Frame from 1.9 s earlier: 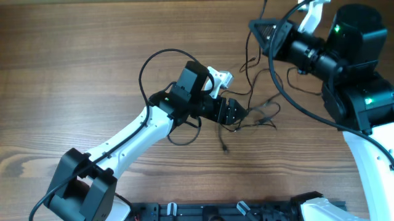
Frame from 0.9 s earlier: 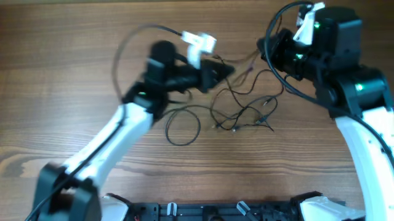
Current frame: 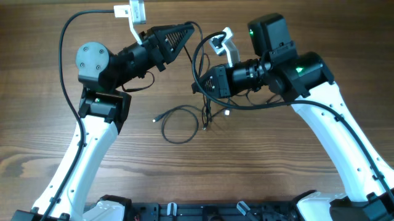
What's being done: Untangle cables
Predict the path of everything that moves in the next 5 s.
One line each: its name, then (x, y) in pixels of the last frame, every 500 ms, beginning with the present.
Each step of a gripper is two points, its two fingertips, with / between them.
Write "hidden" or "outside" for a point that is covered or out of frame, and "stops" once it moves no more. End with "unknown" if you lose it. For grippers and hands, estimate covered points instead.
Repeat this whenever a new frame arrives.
long black cable: (204, 77) (204, 70) (199, 65) (191, 62) (192, 57) (211, 55) (296, 54) (342, 87) (329, 109) (331, 106) (336, 103)
thick dark cable: (190, 120) (190, 120) (190, 120) (190, 120) (190, 120) (190, 120) (196, 121) stops
robot's left gripper: (191, 27)/(192, 27) (191, 25)/(191, 25) (189, 21)/(189, 21) (182, 15)/(182, 14) (181, 19)/(181, 18) (179, 42)/(184, 32) (163, 54)/(172, 44) (161, 77)/(172, 66) (156, 88)/(169, 79) (156, 90)/(169, 81) (156, 91)/(169, 82)
robot's right gripper: (193, 87)/(197, 85) (197, 73)/(205, 72) (195, 62)/(202, 60) (187, 57)/(191, 56) (193, 55)/(193, 55) (238, 20)/(238, 20) (392, 6)/(392, 6) (391, 61)/(391, 61) (355, 56)/(373, 81) (286, 96)/(311, 104) (282, 102)/(309, 103)

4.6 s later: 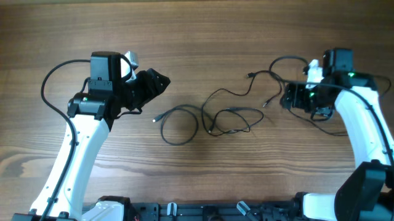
long black cable: (332, 104) (337, 103) (340, 99) (344, 95) (360, 99) (355, 104) stops
thick dark cable: (198, 122) (198, 122) (198, 122) (198, 122) (198, 122) (198, 122) (198, 122) (191, 119) (182, 101) (179, 89) (183, 90)
robot's left gripper: (156, 90)/(169, 81) (156, 91)/(169, 82) (156, 91)/(169, 82) (155, 92)/(169, 82) (155, 93)/(169, 83) (148, 99)/(163, 89) (139, 102)/(155, 92) (139, 105)/(156, 94) (154, 101)/(172, 89) (164, 103)/(184, 95) (162, 101)/(181, 96)
robot's right gripper: (281, 102)/(306, 108) (281, 105)/(308, 106) (282, 109)/(299, 110) (296, 97)/(296, 97) (348, 79)/(351, 82) (306, 74)/(324, 89) (253, 118)/(273, 127) (228, 103)/(228, 103) (205, 47)/(205, 47) (190, 12)/(191, 12) (221, 30)/(221, 30)

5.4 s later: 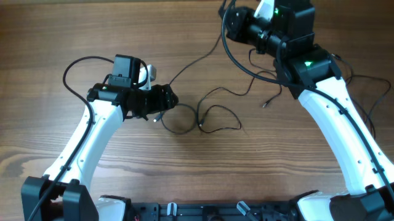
thick dark cable: (186, 91) (186, 82) (183, 80) (175, 85) (167, 87) (164, 87) (163, 87) (166, 84) (224, 50) (329, 49) (326, 112)
robot's left gripper: (157, 106)/(178, 100) (154, 103)/(172, 98) (168, 94)/(168, 94) (167, 54)/(167, 54) (172, 52)/(172, 52) (167, 49)/(167, 49) (169, 51)/(169, 50) (166, 58)/(168, 42) (139, 89)/(150, 74) (129, 101)/(145, 88) (129, 102)/(145, 88)
robot's right gripper: (221, 12)/(222, 12) outside (216, 24)/(216, 24) (207, 89)/(207, 89) (174, 103)/(176, 102) (156, 101)/(162, 97) (154, 92)/(159, 89) (160, 86)/(160, 85) (214, 54)/(214, 54) (346, 44)/(351, 47) (327, 56)/(350, 71)

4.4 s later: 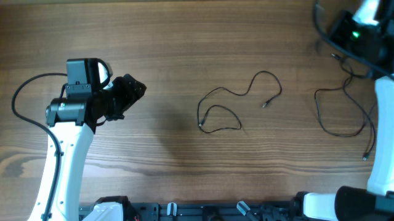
thick dark cable: (329, 34) (326, 112) (324, 114) (324, 116) (326, 117) (326, 117) (326, 117) (326, 117) (326, 117) (327, 122) (330, 120)
short thin black cable: (234, 103) (234, 103) (234, 103) (234, 103) (233, 103) (234, 93) (272, 65) (330, 72) (313, 79) (309, 80) (309, 80)
robot's left gripper: (130, 101)/(145, 87) (129, 102)/(145, 88) (129, 103)/(145, 89) (129, 105)/(145, 91) (129, 107)/(145, 93) (129, 108)/(146, 94) (129, 108)/(146, 95) (129, 108)/(146, 95) (129, 109)/(146, 95) (129, 109)/(146, 95) (128, 105)/(146, 91)
robot's right gripper: (333, 32)/(335, 33) (328, 55)/(351, 70) (296, 68)/(319, 77) (238, 118)/(261, 118) (216, 124)/(236, 136) (218, 106)/(218, 106) (308, 26)/(308, 26) outside (351, 81)/(359, 90) (341, 103)/(346, 109) (341, 98)/(349, 110)

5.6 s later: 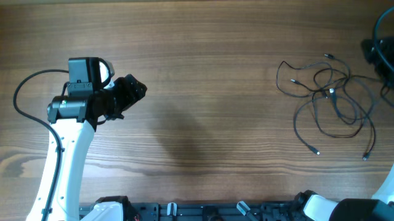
robot's left gripper: (128, 101)/(145, 88) (132, 80)/(154, 71) (110, 113)/(139, 102) (112, 113)/(143, 102) (101, 129)/(132, 117) (100, 133)/(132, 120) stops
robot's right gripper: (363, 46)/(374, 61) (307, 64)/(326, 75) (261, 78)/(292, 79) (275, 92)/(309, 94) (287, 111)/(322, 115) (286, 110)/(320, 114) (296, 104)/(335, 103) (292, 108)/(331, 103) (279, 114)/(312, 111) stops

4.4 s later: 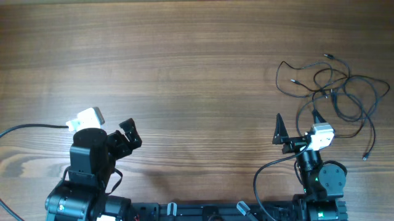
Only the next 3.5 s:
robot's left gripper: (100, 133)/(132, 120) (100, 133)/(132, 120) (101, 129)/(129, 116) (101, 110)/(132, 110) (110, 117)/(140, 117) stops

